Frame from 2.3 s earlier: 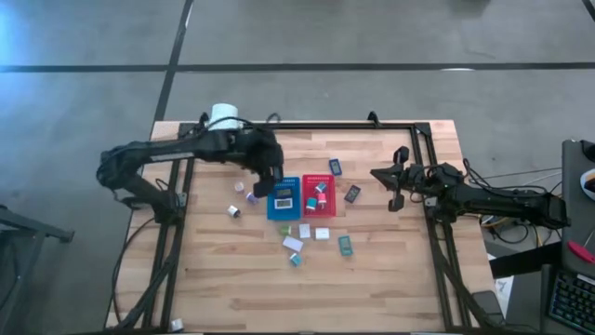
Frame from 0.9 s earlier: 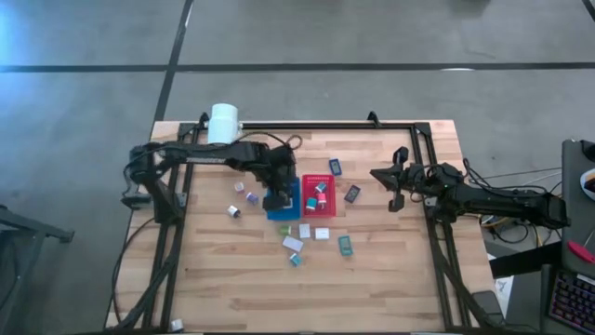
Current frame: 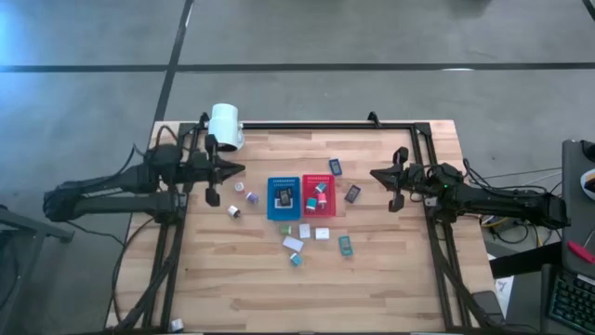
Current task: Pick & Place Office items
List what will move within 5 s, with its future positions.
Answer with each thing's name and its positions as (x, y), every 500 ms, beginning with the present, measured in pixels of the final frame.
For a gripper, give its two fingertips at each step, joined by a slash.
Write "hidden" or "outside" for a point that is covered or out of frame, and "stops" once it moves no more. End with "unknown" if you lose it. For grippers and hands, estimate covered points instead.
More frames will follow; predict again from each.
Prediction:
robot's left gripper: (245, 167)/(245, 168) (242, 171)/(242, 171) (243, 177)/(243, 177) (244, 182)/(245, 183) (245, 185)/(245, 185) stops
robot's right gripper: (370, 172)/(370, 172) (370, 172)/(370, 172) (369, 172)/(369, 172) (369, 170)/(369, 170) (370, 166)/(370, 166) (368, 168)/(368, 168) (368, 170)/(368, 170) (367, 174)/(367, 174) (348, 193)/(348, 193) (325, 220)/(325, 215) (324, 244)/(323, 229)

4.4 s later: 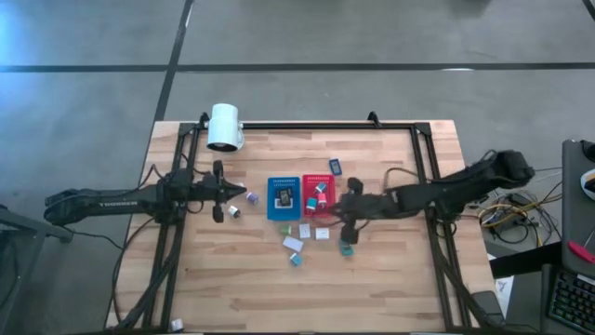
white stamp: (322, 234) hidden hidden hidden hidden hidden (334, 215) (355, 193) (376, 172) (379, 173) (365, 170)
robot's left gripper: (247, 190)/(247, 191) (247, 189)/(247, 189) (247, 189)/(247, 189) (247, 189)/(247, 189) (246, 186)/(246, 187) (246, 186)/(246, 187) (247, 187)/(247, 187) (244, 172)/(244, 172) stops
robot's right gripper: (327, 213)/(328, 210) (323, 243)/(323, 229) (323, 242)/(322, 227) (323, 242)/(321, 228) (321, 247)/(319, 235) (323, 246)/(320, 237) (336, 223)/(332, 213) (357, 184)/(355, 173) (371, 179)/(371, 169) (377, 180)/(377, 169) (362, 173)/(364, 163)

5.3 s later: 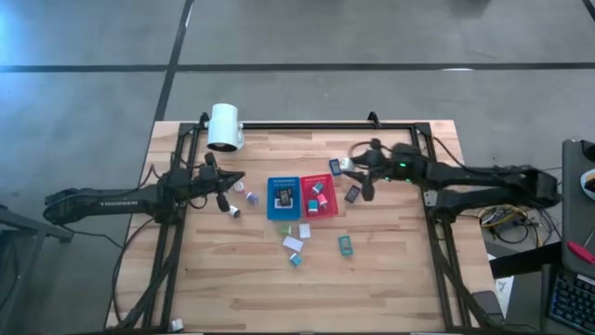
white stamp: (347, 165) (334, 177) (321, 190) (316, 194) stops
robot's right gripper: (343, 171)/(345, 162) (318, 186)/(319, 178) (314, 199)/(314, 188) (319, 187)/(318, 172) (364, 184)/(364, 178) (373, 182)/(373, 182) (372, 183)/(372, 183) (370, 178)/(370, 178) (368, 169)/(368, 169) (364, 185)/(365, 181) (348, 198)/(354, 185)

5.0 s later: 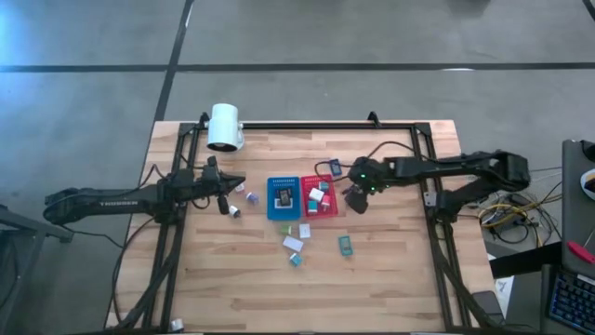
purple ink pad: (352, 194) hidden hidden hidden (337, 177) (313, 177) (298, 171) (282, 166) (266, 160) stops
robot's left gripper: (245, 179)/(246, 180) (245, 180)/(246, 180) (245, 180)/(246, 180) (245, 180)/(246, 181) (245, 177)/(246, 178) (249, 172)/(249, 181) (255, 166)/(259, 182) (259, 152)/(265, 165) (263, 157)/(268, 172) (263, 154)/(269, 167) (264, 156)/(268, 165)
robot's right gripper: (348, 198)/(354, 185) (347, 202)/(355, 187) (347, 199)/(352, 188) (350, 197)/(350, 195) (336, 179)/(336, 177) (312, 179)/(312, 176) (295, 170)/(295, 168) (271, 160)/(270, 158) stops

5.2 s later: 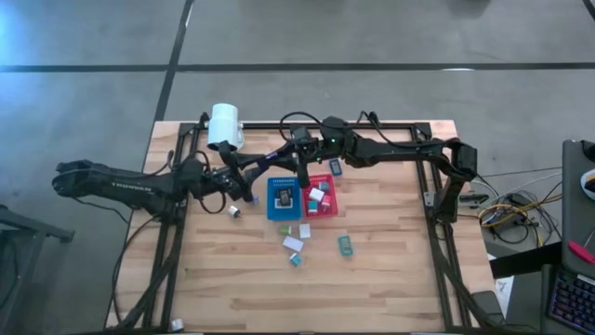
purple ink pad: (267, 159) (264, 157) (254, 168) (243, 180) (243, 182) (243, 183) (255, 188) (267, 192) (280, 197) stops
robot's left gripper: (265, 158)/(268, 166) (261, 154)/(265, 163) (245, 165)/(248, 176) (241, 176)/(242, 187) (239, 183)/(241, 193) (240, 179)/(241, 190) (267, 189)/(267, 199) (284, 192)/(283, 201) (285, 185)/(284, 203) (265, 170)/(266, 187) (244, 182)/(244, 182)
robot's right gripper: (269, 161)/(269, 156) (277, 163)/(275, 148) (320, 175)/(319, 160) (358, 183)/(358, 169) (367, 178)/(367, 177) (365, 176)/(365, 176) stops

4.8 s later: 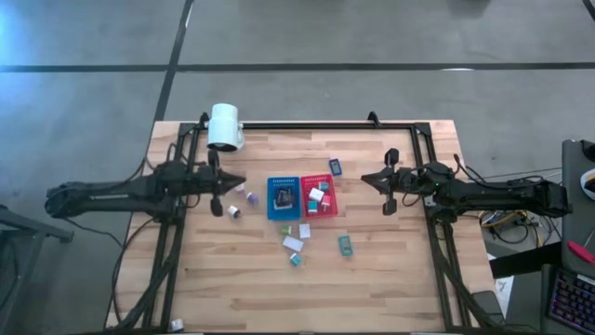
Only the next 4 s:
robot's left gripper: (246, 179)/(246, 180) (245, 186)/(245, 186) (245, 188)/(245, 188) (245, 187)/(245, 187) (244, 188)/(244, 188) (246, 184)/(245, 194) (253, 193)/(249, 203) stops

